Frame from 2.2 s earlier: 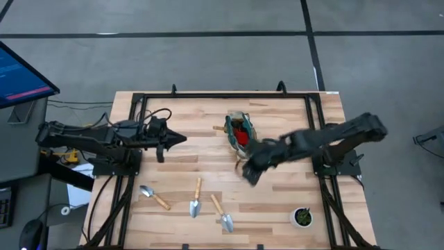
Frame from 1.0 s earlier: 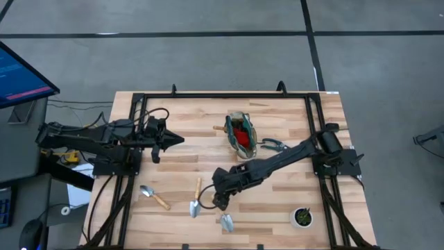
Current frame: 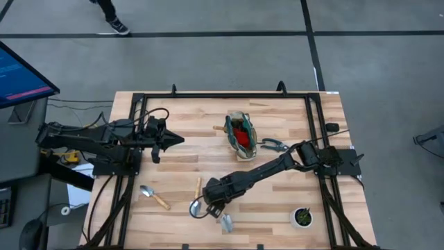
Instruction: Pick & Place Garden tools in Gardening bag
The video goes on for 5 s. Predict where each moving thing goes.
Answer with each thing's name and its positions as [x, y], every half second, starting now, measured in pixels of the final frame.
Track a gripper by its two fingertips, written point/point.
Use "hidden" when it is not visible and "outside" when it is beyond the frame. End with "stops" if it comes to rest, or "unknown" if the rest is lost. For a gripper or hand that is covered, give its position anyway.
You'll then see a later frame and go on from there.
wide wooden-handled trowel: [222, 214] [231, 208] [236, 183] [253, 126] [270, 122] [258, 133] [254, 134] stops
robot's left gripper: [184, 139]/[184, 139] [184, 139]/[184, 139] [182, 138]/[182, 138] [182, 131]/[182, 131] [177, 115]/[177, 115] [176, 112]/[176, 112] [175, 111]/[175, 111] [174, 109]/[174, 109] [174, 109]/[174, 109] [180, 115]/[180, 115] [199, 147]/[199, 149]
robot's right gripper: [220, 206]/[224, 200] [222, 201]/[223, 199] [220, 175]/[221, 172] [247, 123]/[247, 121] [269, 119]/[268, 116] [260, 126]/[259, 124] [254, 126]/[253, 124] [250, 130]/[249, 128] [248, 133]/[246, 130] [255, 131]/[249, 122] [268, 126]/[262, 116]

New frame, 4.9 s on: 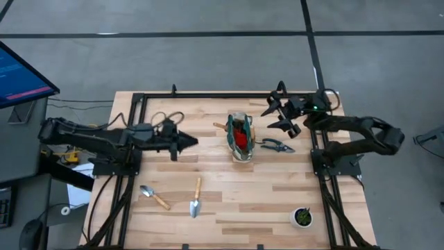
narrow wooden-handled trowel: [196, 199] [196, 199] [196, 199] [196, 199] [196, 199] [196, 199] [196, 199] [196, 199] [197, 197] [198, 193] [202, 178]
robot's left gripper: [198, 140]/[198, 142] [194, 171]/[194, 172] [196, 171]/[196, 171] [198, 179]/[198, 179] [195, 175]/[195, 175] [200, 178]/[202, 178] [195, 185]/[204, 186] [194, 185]/[203, 186] [196, 184]/[200, 185] [200, 182]/[201, 182] [205, 164]/[206, 164]
robot's right gripper: [267, 126]/[261, 115] [259, 127]/[255, 118] [254, 125]/[254, 119] [255, 131]/[255, 126] [256, 132]/[256, 127] stops

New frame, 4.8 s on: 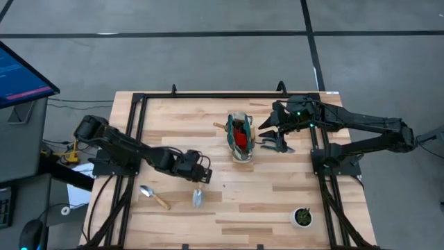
narrow wooden-handled trowel: [198, 190] [211, 152] [221, 128] [217, 124] [223, 129] [224, 130] [225, 129] [227, 132] [229, 134] stops
robot's left gripper: [203, 174]/[205, 174] [212, 139]/[213, 140] [222, 116]/[223, 118] [212, 117]/[213, 118] [219, 123]/[219, 124] [221, 124]/[221, 126] [220, 121]/[220, 123] [227, 126]/[228, 127] [228, 128]/[229, 130] [229, 130]/[229, 131] [229, 132]/[230, 133]

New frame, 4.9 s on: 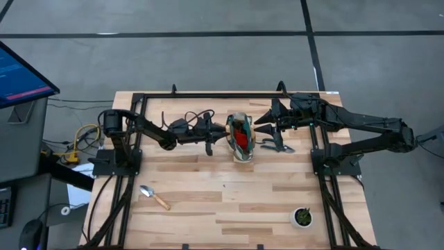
robot's left gripper: [229, 131]/[229, 132] [230, 134]/[230, 136] [230, 132]/[230, 138] [230, 132]/[231, 143] [226, 128]/[227, 140] [209, 119]/[210, 127] [187, 160]/[187, 160] [181, 174]/[181, 174] stops
robot's right gripper: [254, 130]/[254, 124] [254, 130]/[254, 124] [254, 130]/[254, 124] [254, 130]/[254, 124] [254, 130]/[254, 124] [254, 130]/[254, 124] [253, 130]/[254, 124] [273, 137]/[276, 132] [271, 142]/[274, 133] [270, 144]/[273, 137] [270, 138]/[271, 136]

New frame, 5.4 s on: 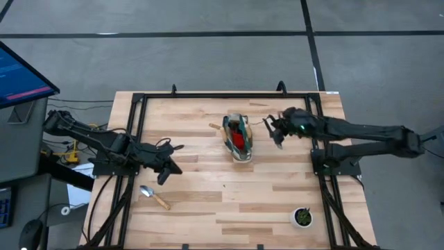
green pruning shears: [274, 131] [264, 140] [253, 144] [243, 148] [235, 151] [237, 155] [238, 151] [240, 147] stops
robot's right gripper: [271, 123]/[273, 121] [266, 131]/[267, 130] [247, 148]/[249, 147] [243, 141]/[245, 140] [238, 147]/[240, 146] [241, 150]/[243, 148] [244, 143]/[246, 142] [244, 140]/[246, 139] [243, 139]/[245, 138] [245, 135]/[247, 134] [248, 138]/[250, 137]

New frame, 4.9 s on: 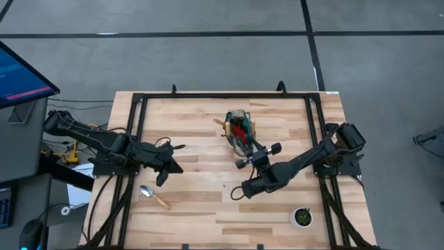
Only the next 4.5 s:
robot's left gripper: [183, 171]/[183, 171] [183, 171]/[183, 171] [184, 170]/[184, 170] [184, 170]/[184, 170] [184, 170]/[184, 170] [184, 170]/[184, 170] [184, 170]/[184, 170] [176, 181]/[176, 181] [170, 188]/[170, 188] [165, 197]/[165, 197]
robot's right gripper: [248, 137]/[250, 136] [248, 137]/[250, 136] [249, 138]/[252, 137] [247, 138]/[253, 135] [242, 144]/[253, 138] [241, 141]/[251, 134] [244, 137]/[254, 129] [250, 137]/[259, 128] [270, 138]/[272, 135] [270, 142]/[270, 141]

